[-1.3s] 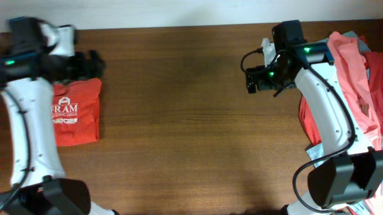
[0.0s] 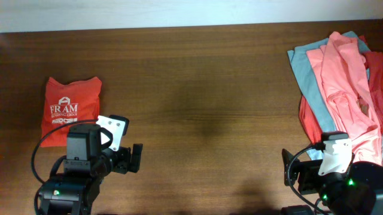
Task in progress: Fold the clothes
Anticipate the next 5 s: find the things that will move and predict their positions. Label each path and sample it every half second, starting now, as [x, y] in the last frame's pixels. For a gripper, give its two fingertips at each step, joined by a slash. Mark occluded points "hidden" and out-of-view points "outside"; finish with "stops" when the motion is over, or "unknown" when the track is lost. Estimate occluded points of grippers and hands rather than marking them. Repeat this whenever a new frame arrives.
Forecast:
robot's left gripper: [108, 139]/[140, 146] [108, 139]/[140, 146] [108, 140]/[140, 146] [108, 140]/[140, 147] [108, 140]/[140, 147] [108, 140]/[140, 147] [115, 170]/[145, 176] [110, 141]/[142, 147] [106, 126]/[140, 132] [101, 135]/[134, 137] [102, 135]/[135, 138]
robot's right gripper: [283, 151]/[321, 146] [285, 157]/[323, 153] [283, 141]/[318, 141] [275, 129]/[307, 130] [284, 128]/[316, 132] stops

